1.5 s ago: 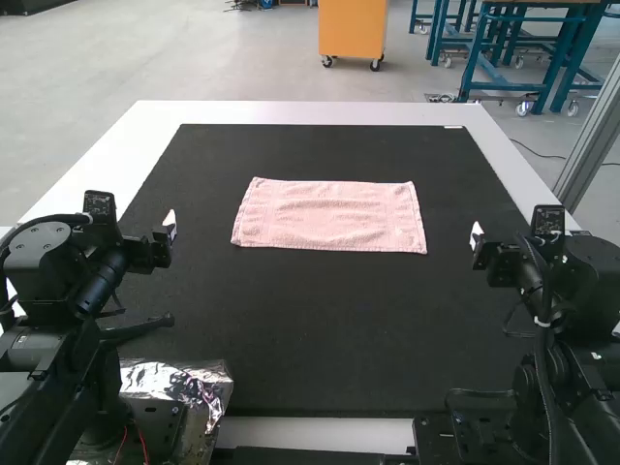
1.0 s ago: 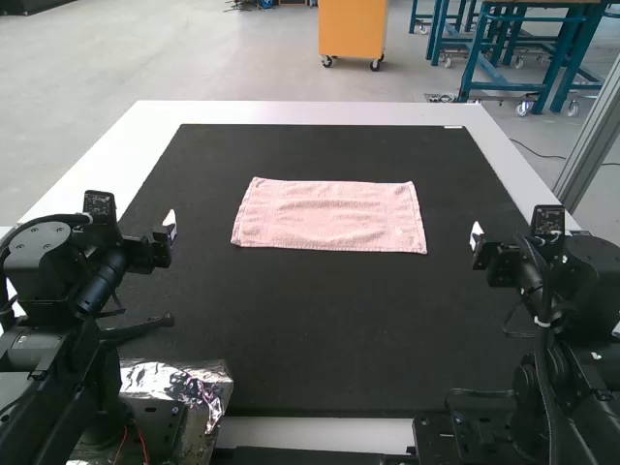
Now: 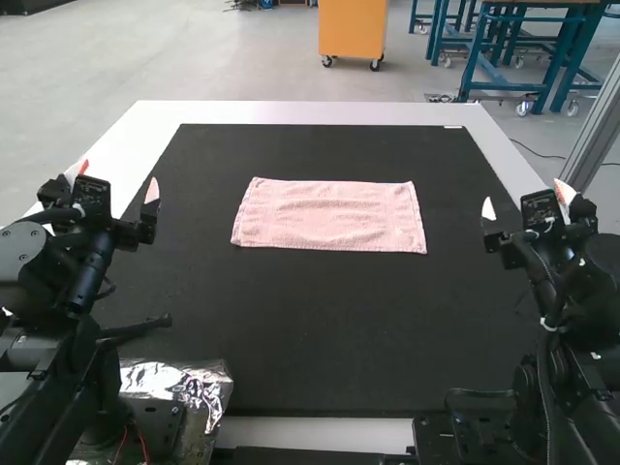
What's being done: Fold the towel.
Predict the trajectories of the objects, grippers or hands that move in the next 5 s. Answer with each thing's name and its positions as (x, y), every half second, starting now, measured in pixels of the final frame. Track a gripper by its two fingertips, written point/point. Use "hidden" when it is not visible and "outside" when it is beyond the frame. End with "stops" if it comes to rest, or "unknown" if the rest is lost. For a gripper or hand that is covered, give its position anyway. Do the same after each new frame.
robot's left gripper: (87, 170)/(150, 184) (72, 113)/(139, 123) (162, 189)/(205, 188) (195, 193)/(233, 190) (210, 190)/(244, 188) (218, 189)/(250, 188) (219, 197)/(251, 197) (241, 198)/(241, 198) (242, 198)/(242, 198) (239, 186)/(239, 186) (231, 185)/(231, 185)
robot's right gripper: (494, 199)/(557, 180) (513, 138)/(586, 115) (454, 173)/(498, 170) (423, 197)/(461, 196) (400, 201)/(433, 199) (394, 198)/(425, 196) (396, 194)/(426, 191) (413, 197)/(413, 197) (411, 197)/(411, 197) (416, 182)/(416, 182) (433, 187)/(433, 187)

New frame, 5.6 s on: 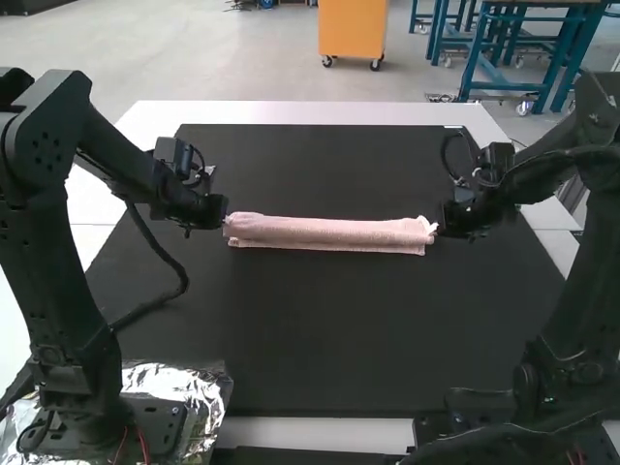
pink towel: (328, 233) (328, 234) (330, 234) (333, 233) (330, 229) (320, 226) (308, 226) stops
robot's left gripper: (225, 222)/(225, 222) (203, 215)/(238, 213) (199, 209)/(235, 205) (200, 206)/(235, 203) (200, 204)/(235, 201) (198, 200)/(233, 197) (172, 202)/(208, 196) (171, 200)/(207, 195) (171, 200)/(207, 195) (171, 200)/(207, 195) (161, 150)/(199, 143)
robot's right gripper: (432, 228)/(433, 228) (420, 221)/(452, 220) (408, 236)/(434, 234) (441, 235)/(441, 235) (400, 200)/(400, 200) (324, 210)/(324, 210) (280, 214)/(280, 214) (259, 192)/(266, 189) (288, 201)/(288, 201) (288, 224)/(288, 224) (279, 148)/(288, 147)

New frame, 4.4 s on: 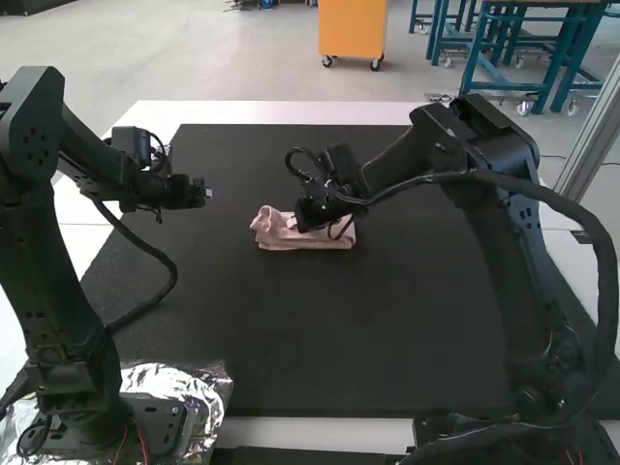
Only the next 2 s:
robot's left gripper: (171, 200)/(207, 195) (166, 175)/(203, 168) (139, 45)/(189, 41) outside outside
robot's right gripper: (288, 220)/(288, 220) (284, 190)/(284, 190) outside outside outside

